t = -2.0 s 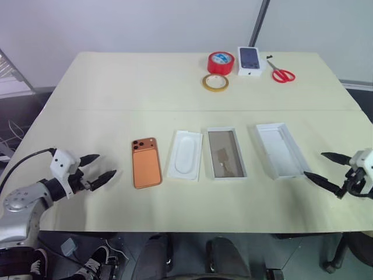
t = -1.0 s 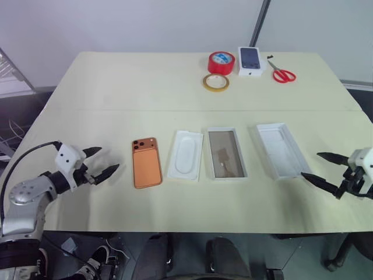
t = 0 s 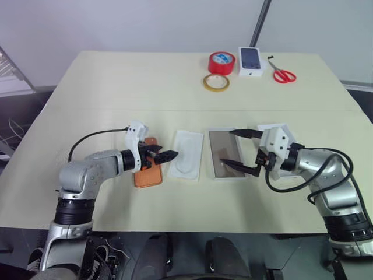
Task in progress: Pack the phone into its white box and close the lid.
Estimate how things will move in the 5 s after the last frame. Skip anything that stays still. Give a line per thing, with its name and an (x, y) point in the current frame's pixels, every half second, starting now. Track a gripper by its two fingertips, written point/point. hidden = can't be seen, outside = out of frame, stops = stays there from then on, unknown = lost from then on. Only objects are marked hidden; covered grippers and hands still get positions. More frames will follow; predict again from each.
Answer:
white insert tray: (186, 155) (188, 155) (191, 156) (191, 148) (192, 136) (196, 132) (203, 138) (209, 148) (210, 148) (209, 148) (206, 147)
white box base with brown interior: (227, 153) (229, 154) (230, 154) (230, 154) (220, 151) (212, 149) (210, 149) (210, 149) (210, 149) (210, 149) (206, 148)
left gripper: (163, 147)/(178, 153) (179, 151)/(189, 149) (181, 154)/(186, 153) (181, 149)/(183, 147) (182, 138)/(184, 137) (186, 134)/(188, 132) (193, 137)/(197, 135) (200, 139)/(207, 136) (154, 124)/(170, 126) (143, 136)/(159, 141) (134, 149)/(142, 144)
right gripper: (229, 132)/(219, 159) (231, 133)/(222, 160) (232, 133)/(222, 159) (232, 157)/(228, 184) (219, 171)/(216, 179) (213, 156)/(210, 179) (237, 144)/(231, 167) (242, 125)/(231, 147) (202, 148)/(200, 151) (205, 153)/(204, 156) (187, 140)/(185, 143)

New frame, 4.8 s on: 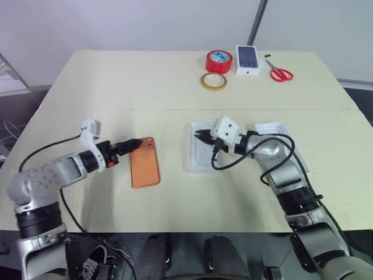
orange phone: (144, 163) (146, 162) (150, 161) (151, 158) (152, 157) (154, 155) (159, 151) (171, 143) (187, 142) (201, 153) (206, 157)
white insert tray: (205, 147) (207, 147) (208, 148) (209, 148) (208, 148) (207, 148) (207, 148) (205, 152) (205, 157) stops
white box base with brown interior: (205, 148) (207, 148) (208, 149) (209, 149) (208, 149) (207, 149) (207, 149) (205, 153) (205, 158) stops
left gripper: (134, 145)/(143, 141) (134, 154)/(141, 150) (141, 156)/(151, 150) (150, 156)/(161, 151) (153, 156)/(159, 153) (155, 154)/(158, 152) (160, 149)/(163, 147) (172, 142)/(175, 139) (188, 141)/(192, 139) (202, 149)/(211, 145) (198, 150)/(208, 145)
right gripper: (195, 132)/(194, 135) (174, 152)/(173, 155) (165, 154)/(165, 157) (164, 153)/(164, 156) (166, 150)/(165, 153) (175, 147)/(173, 154) (196, 164)/(195, 169) (202, 174)/(202, 181) (217, 168)/(214, 180) (229, 155)/(225, 170) (224, 152)/(219, 166)

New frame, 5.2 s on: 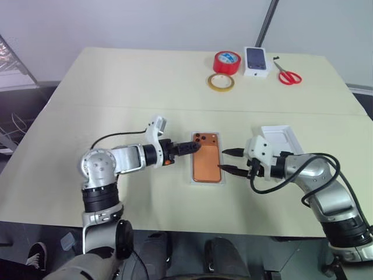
orange phone: (206, 157) (206, 157) (216, 157) (244, 160) (244, 160) (242, 159) (242, 159) (241, 159) (241, 159) (241, 159) (237, 157)
white insert tray: (207, 157) (207, 157) (217, 158) (244, 160) (244, 160) (242, 160) (242, 160) (241, 159) (241, 159) (241, 159) (238, 158)
white box base with brown interior: (207, 158) (207, 158) (217, 159) (244, 160) (244, 160) (243, 160) (243, 160) (242, 159) (242, 159) (242, 159) (238, 159)
white box lid with phone picture: (287, 153) (287, 153) (291, 154) (291, 154) (291, 154) (291, 151) (291, 151) (290, 150) (290, 150) (288, 148) (260, 106)
left gripper: (192, 149)/(201, 145) (176, 157)/(179, 154) (198, 159)/(200, 157) (226, 159)/(228, 157) (224, 159)/(226, 157) (203, 140)/(205, 139) (177, 129)/(188, 148) (176, 132)/(184, 158) (177, 136)/(185, 163) (177, 135)/(186, 160) (177, 129)/(188, 155)
right gripper: (221, 152)/(217, 166) (229, 152)/(228, 155) (232, 153)/(231, 155) (261, 159)/(261, 161) (261, 158)/(261, 160) (268, 152)/(267, 154) (290, 134)/(270, 151) (282, 149)/(262, 159) (273, 159)/(263, 160) (276, 158)/(272, 158) (252, 115)/(248, 113)

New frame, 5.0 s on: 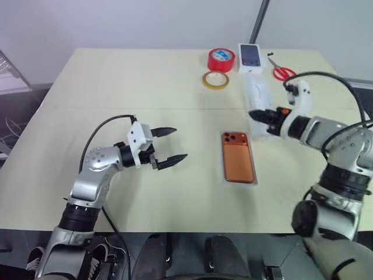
white box base with brown interior: (238, 159) (239, 158) (238, 158) (238, 158) (238, 159) (239, 159) (248, 158) (247, 159) (244, 159) stops
white box lid with phone picture: (260, 106) (218, 117) (211, 148) (229, 154) (237, 156) (238, 156) (248, 156) (247, 156) (244, 157) stops
left gripper: (177, 129)/(188, 155) (179, 130)/(188, 148) (190, 142)/(192, 141) (215, 145)/(217, 144) (224, 145)/(227, 144) (212, 157)/(214, 156) (226, 154)/(228, 153) (225, 155)/(227, 154) (209, 141)/(215, 148) (194, 126)/(204, 142) (175, 127)/(186, 148)
right gripper: (252, 115)/(248, 113) (218, 129)/(214, 125) (216, 155)/(210, 152) (250, 152)/(246, 150) (263, 138)/(257, 141) (262, 141)/(260, 142) (264, 148)/(263, 150) (263, 149)/(262, 152) (261, 144)/(254, 153) (259, 138)/(247, 155) (262, 135)/(247, 157)

